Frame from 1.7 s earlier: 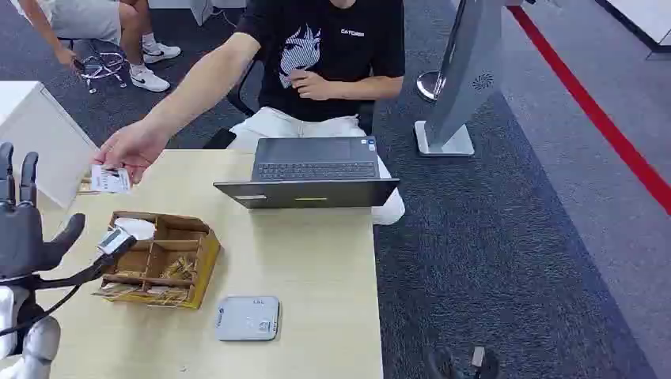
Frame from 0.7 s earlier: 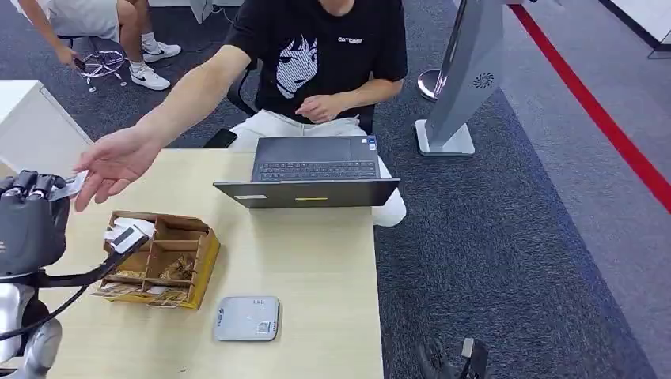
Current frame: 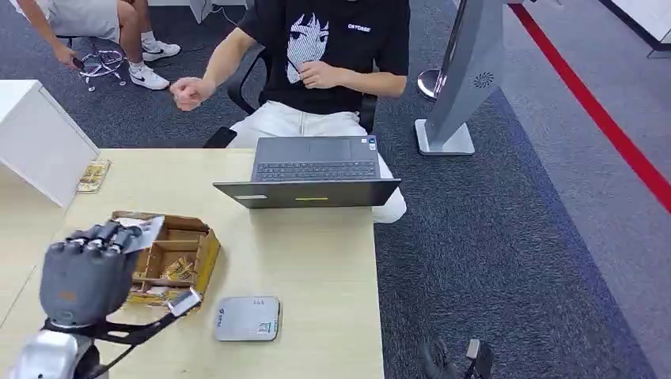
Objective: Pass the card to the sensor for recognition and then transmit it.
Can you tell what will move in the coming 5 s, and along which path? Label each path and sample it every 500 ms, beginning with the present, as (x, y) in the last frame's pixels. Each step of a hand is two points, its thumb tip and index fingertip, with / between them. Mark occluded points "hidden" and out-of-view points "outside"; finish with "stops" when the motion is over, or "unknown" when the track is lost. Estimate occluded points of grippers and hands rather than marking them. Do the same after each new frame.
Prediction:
white printed card: (142, 233) (165, 262) (189, 290) (202, 302) (162, 252) (94, 220) (84, 221) (85, 212) (160, 192) (197, 183) (197, 183)
left robot hand: (130, 243)/(134, 231) (157, 269)/(161, 258) (183, 296)/(188, 284) (198, 308)/(202, 295) (157, 259)/(158, 248) (97, 221)/(96, 211) (85, 228)/(82, 213) (93, 233)/(77, 193) (108, 249)/(93, 194) (134, 267)/(128, 207) (164, 283)/(173, 227)
right robot hand: (440, 339)/(425, 341) (440, 338)/(424, 341) (440, 337)/(424, 341) (439, 336)/(424, 340) (439, 335)/(423, 338) (436, 336)/(420, 341) (433, 343)/(417, 350) (434, 349)/(417, 356) (435, 351)/(419, 358) stops
human hand on the left: (180, 95)/(174, 95) (211, 102)/(205, 105) (241, 108)/(236, 115) (266, 112)/(262, 122) (251, 121)/(237, 128) (175, 187)/(122, 182) (151, 207)/(96, 209) (145, 198)/(100, 197) (190, 173)/(166, 180) (225, 144)/(212, 154) (242, 114)/(234, 123)
human hand on the right: (301, 66)/(300, 74) (319, 43)/(316, 48) (338, 20)/(333, 21) (352, 2)/(346, 0) (353, 3)/(346, 0) (348, 4)/(339, 0) (339, 3)/(325, 2) (346, 1)/(319, 0) (344, 2)/(327, 0) (343, 3)/(333, 0) (344, 2)/(336, 0)

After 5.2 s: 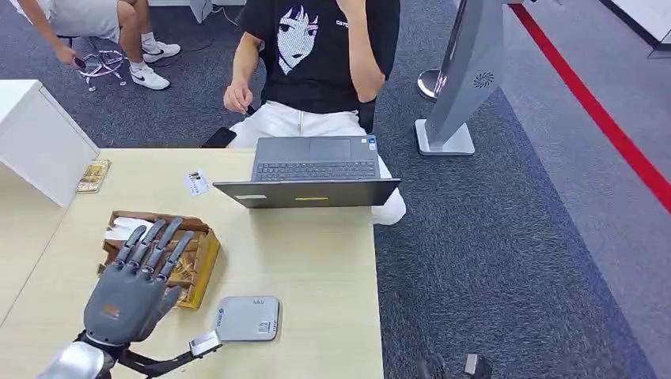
flat gold packet: (167, 296) (167, 296) (167, 296) (167, 296) (167, 296) (167, 296) (167, 296) (167, 296) (167, 295) (168, 278) (112, 219)
left robot hand: (176, 290)/(191, 235) (191, 313)/(207, 256) (185, 322)/(197, 264) (162, 317)/(167, 258) (162, 319)/(168, 261) (163, 322)/(169, 264) (165, 319)/(171, 266) (166, 312)/(173, 267) (164, 303)/(167, 284) (155, 287)/(158, 275) (98, 233)/(100, 220)
right robot hand: (439, 356)/(423, 362) (437, 357)/(421, 364) (434, 357)/(418, 364) (432, 356)/(415, 364) (430, 355)/(414, 363) (429, 354)/(412, 362) (427, 353)/(410, 360) stops
human hand on the left: (250, 103)/(243, 111) (248, 101)/(241, 110) (246, 101)/(240, 110) (238, 112)/(230, 120) (216, 139)/(203, 146) (195, 167)/(177, 172) (187, 189)/(166, 196) (188, 209)/(165, 218) (189, 213)/(165, 224) (189, 213)/(165, 223) (113, 187)/(121, 211)
human hand on the right: (345, 2)/(338, 0) (342, 2)/(334, 0) (340, 2)/(331, 0) (331, 16)/(322, 16) (309, 51)/(303, 55) (288, 86)/(284, 94) (280, 105)/(277, 115) (281, 114)/(279, 123) stops

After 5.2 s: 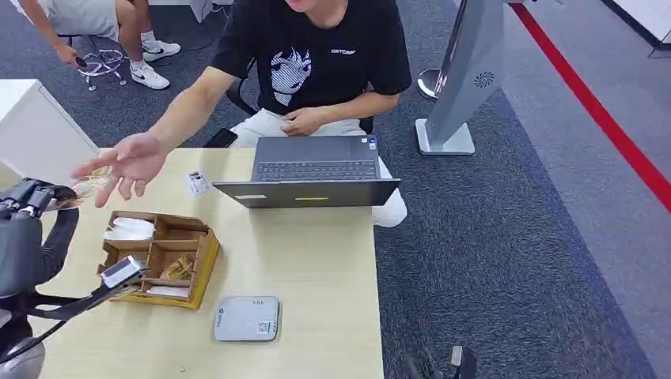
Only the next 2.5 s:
flat gold packet: (84, 192) (50, 196) (39, 197) (60, 178) (90, 156) (92, 163)
left robot hand: (70, 207)/(71, 195) (43, 206)/(42, 193) (32, 206)/(31, 193) (40, 209)/(26, 178) (44, 225)/(11, 179) (31, 244)/(0, 215)
human hand on the left: (74, 175)/(99, 205) (55, 176)/(66, 201) (46, 180)/(52, 198) (57, 167)/(64, 177) (83, 146)/(84, 152) (93, 153)/(87, 155)

